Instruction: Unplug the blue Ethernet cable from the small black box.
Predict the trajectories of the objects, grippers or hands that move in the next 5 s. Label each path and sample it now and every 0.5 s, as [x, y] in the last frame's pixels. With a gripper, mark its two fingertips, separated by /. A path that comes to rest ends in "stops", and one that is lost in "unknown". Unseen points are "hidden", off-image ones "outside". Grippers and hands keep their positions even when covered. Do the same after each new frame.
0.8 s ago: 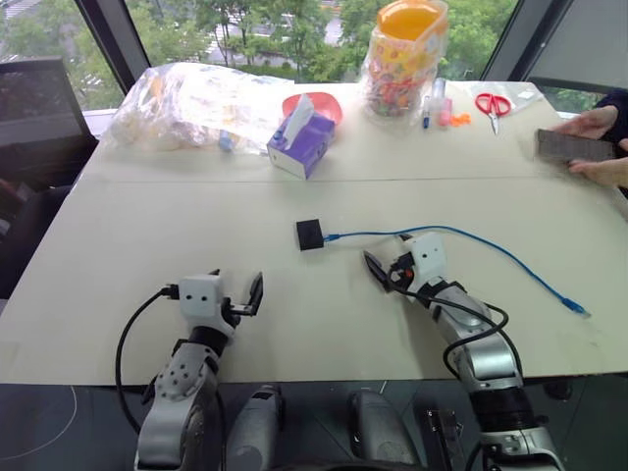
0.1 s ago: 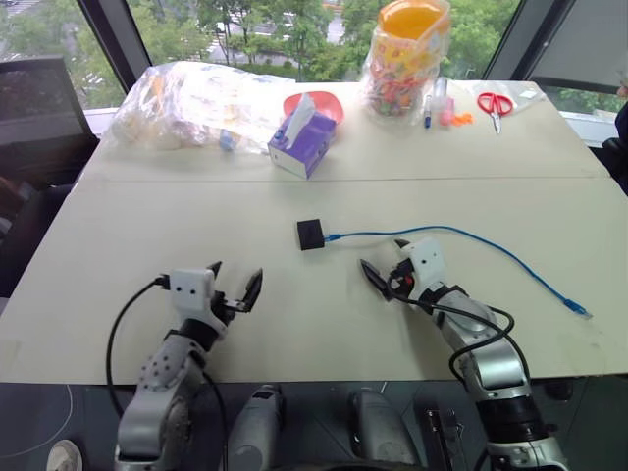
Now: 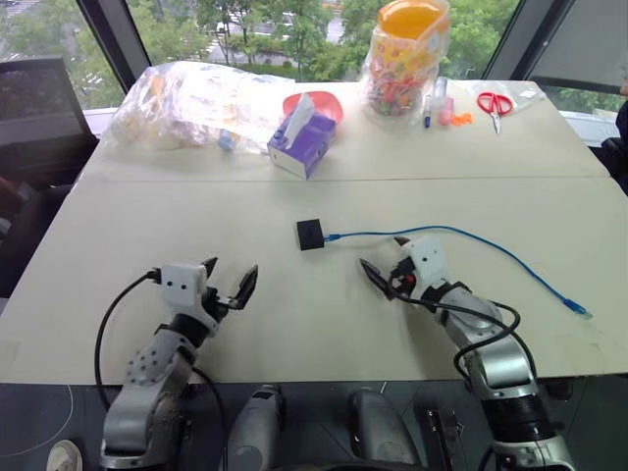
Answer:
small black box: [310, 235] [309, 234] [307, 234] [304, 233] [300, 226] [292, 194] [278, 198] [274, 204] [269, 218] [266, 233] [269, 229]
blue Ethernet cable: [467, 235] [466, 233] [464, 233] [462, 232] [456, 230] [440, 222] [421, 231] [414, 234] stops
left gripper: [218, 257]/[258, 264] [217, 236]/[256, 247] [213, 223]/[252, 236] [208, 222]/[249, 235] [205, 214]/[247, 226] [216, 198]/[254, 210] [251, 201]/[278, 221] [268, 203]/[283, 219] [273, 216]/[279, 228] [270, 230]/[276, 243] [273, 226]/[279, 238]
right gripper: [359, 258]/[394, 236] [343, 259]/[349, 227] [331, 257]/[322, 223] [327, 248]/[323, 229] [324, 233]/[321, 225] [312, 201]/[312, 195] [299, 202]/[300, 195] [296, 207]/[296, 200] [304, 224]/[302, 204] [310, 244]/[305, 211] [300, 245]/[292, 218]

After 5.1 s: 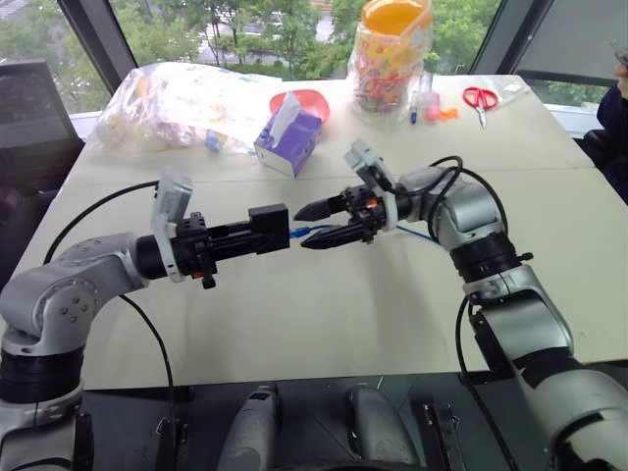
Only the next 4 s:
small black box: [269, 229] [269, 228] [270, 228] [269, 228] [269, 229] [256, 245] [272, 230] [298, 222] [301, 233]
blue Ethernet cable: [411, 232] [411, 233] [411, 233] [411, 233] [410, 233] [456, 222] [481, 215] stops
left gripper: [273, 226]/[279, 238] [273, 225]/[279, 237] [274, 225]/[280, 237] [273, 225]/[279, 238] [273, 226]/[279, 238] [260, 242]/[265, 255] [273, 227]/[279, 239] [297, 220]/[303, 230] [293, 226]/[311, 242]
right gripper: [300, 244]/[292, 218] [296, 238]/[295, 229] [299, 250]/[292, 223] [296, 245]/[293, 227] [292, 240]/[293, 231] [339, 225]/[341, 217] [363, 210]/[366, 204] [364, 195]/[388, 175] [351, 229]/[370, 207]

